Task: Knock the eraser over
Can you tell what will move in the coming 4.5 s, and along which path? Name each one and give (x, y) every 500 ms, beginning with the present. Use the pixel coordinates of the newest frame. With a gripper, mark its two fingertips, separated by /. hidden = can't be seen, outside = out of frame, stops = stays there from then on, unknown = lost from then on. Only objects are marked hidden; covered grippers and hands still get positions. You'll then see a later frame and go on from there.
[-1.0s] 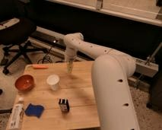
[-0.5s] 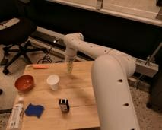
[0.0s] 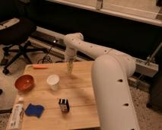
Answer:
black eraser with white label: (64, 105) (64, 105) (64, 105) (64, 105) (64, 105) (64, 105) (64, 105) (64, 105) (64, 105) (60, 105)
robot's right gripper: (67, 73)/(63, 61) (67, 73)/(63, 61) (67, 73)/(63, 61) (68, 73)/(64, 61) (72, 77)/(68, 64) (75, 83)/(72, 69) (76, 92)/(73, 76) (73, 100)/(71, 91) (69, 100)/(69, 99) (59, 99)/(59, 97)

